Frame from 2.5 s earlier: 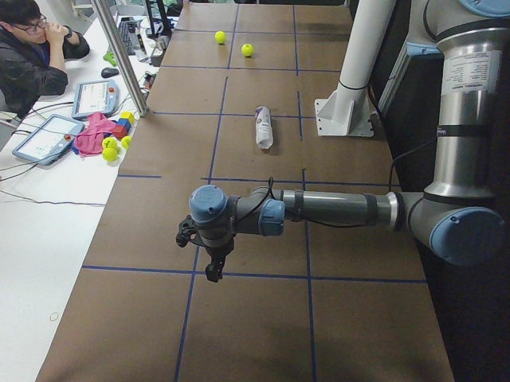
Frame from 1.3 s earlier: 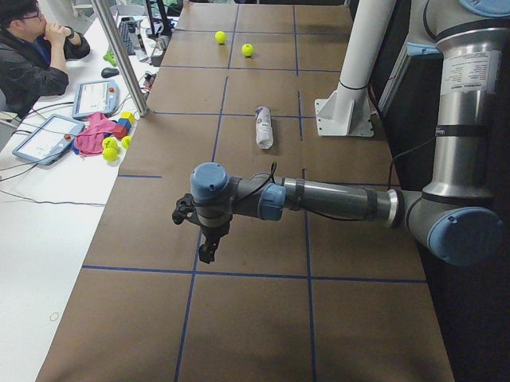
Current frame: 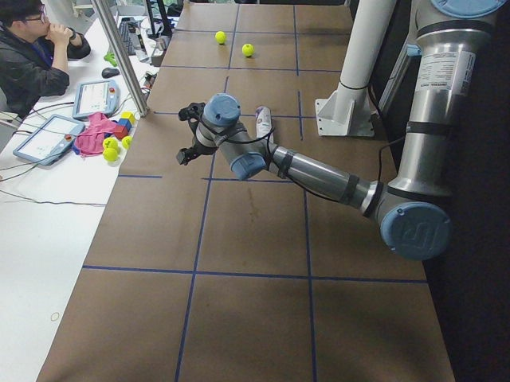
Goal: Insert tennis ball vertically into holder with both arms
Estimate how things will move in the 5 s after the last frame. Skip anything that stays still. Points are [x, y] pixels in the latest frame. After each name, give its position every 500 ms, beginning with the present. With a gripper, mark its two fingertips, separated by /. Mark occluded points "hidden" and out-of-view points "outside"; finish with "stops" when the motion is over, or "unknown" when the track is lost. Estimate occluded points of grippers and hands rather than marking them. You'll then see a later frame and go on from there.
robot's left gripper: [184, 167]/[208, 157] [198, 126]/[221, 120] [215, 110]/[236, 103] [227, 97]/[247, 90] [234, 91]/[253, 87] [246, 96]/[264, 96] [252, 103]/[270, 106] [252, 105]/[269, 108] [254, 107]/[271, 109] [254, 110]/[271, 112] [253, 112]/[270, 114]

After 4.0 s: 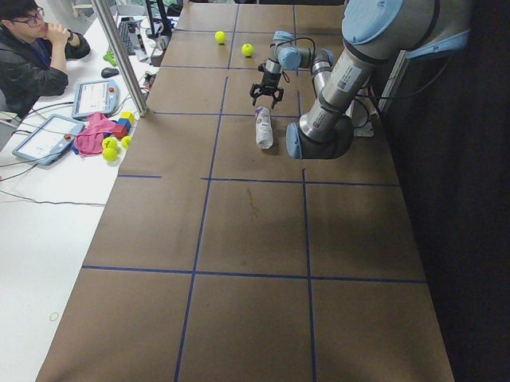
clear tennis ball can: [264, 127] [264, 127] [264, 127] [264, 127] [265, 128] [266, 129] [266, 125] [264, 112] [262, 95] [259, 84] [254, 77]
robot's left gripper: [254, 107]/[271, 109] [254, 110]/[271, 112] [253, 112]/[270, 114] [254, 114]/[270, 116] [254, 121]/[270, 122] [255, 121]/[272, 123] [256, 121]/[270, 123] [255, 106]/[268, 108] [252, 74]/[266, 75] [251, 53]/[265, 52] [252, 40]/[267, 37]

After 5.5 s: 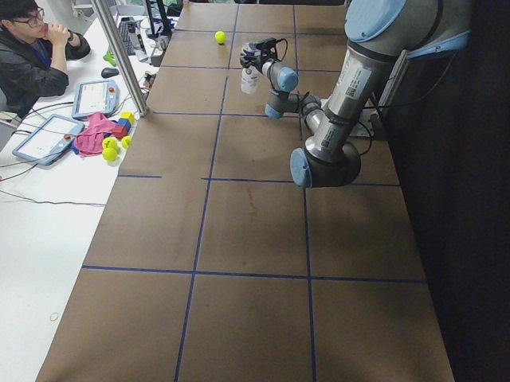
clear tennis ball can: [249, 69] [243, 85] [239, 97] stops
robot's left gripper: [241, 57]/[254, 53] [233, 78]/[245, 72] [228, 90]/[240, 82] stops
robot's right gripper: outside outside outside outside outside [250, 1]/outside [248, 14]/[242, 9] [247, 34]/[243, 27] [248, 44]/[244, 36] [249, 50]/[244, 41] [248, 55]/[244, 47]

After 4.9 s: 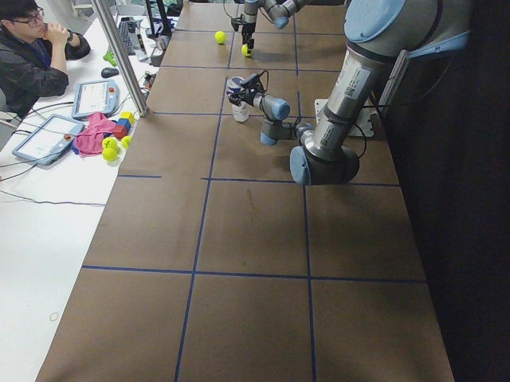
yellow tennis ball: [247, 50] [247, 50] [246, 45] [245, 40] [244, 34] [239, 42] [234, 50] [233, 57] [235, 62] [236, 67] [238, 85]
robot's right gripper: [248, 54]/[244, 46] [248, 57]/[244, 50] [247, 56]/[243, 50] [246, 46]/[242, 40] [244, 43]/[242, 38] [237, 52]/[237, 47] [230, 61]/[231, 56] [233, 71]/[234, 64] [234, 75]/[234, 68] stops

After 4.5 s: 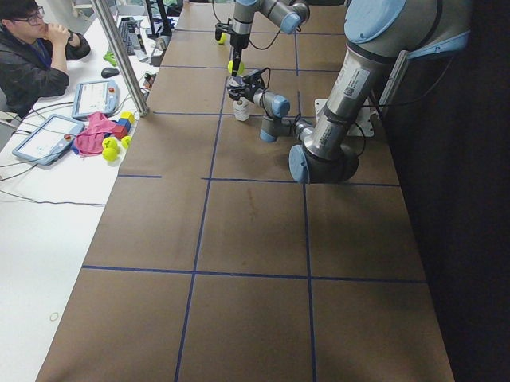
yellow tennis ball: [236, 68] [239, 87] [241, 106] [242, 113] stops
robot's right gripper: [233, 77]/[234, 69] [234, 76]/[234, 67] [235, 71]/[236, 61] [231, 51]/[229, 42] [224, 31]/[220, 23] [224, 23]/[218, 14] [218, 25]/[211, 17] [223, 26]/[216, 19] [223, 32]/[216, 24] [223, 35]/[216, 27] [224, 39]/[217, 31]

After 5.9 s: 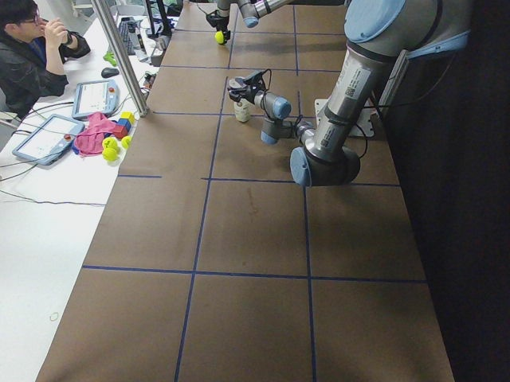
yellow tennis ball: [221, 37] [216, 35] [216, 35] [222, 39] [230, 44] [239, 49] [239, 65] [240, 81] [240, 93] [241, 98] [242, 102]
robot's right gripper: [225, 44]/[218, 36] [221, 43]/[216, 36] [216, 42]/[213, 36] [227, 48]/[225, 42] [241, 49]/[241, 44] [239, 59]/[239, 52] [235, 68]/[235, 60] [238, 72]/[237, 64] [238, 72]/[238, 61] stops

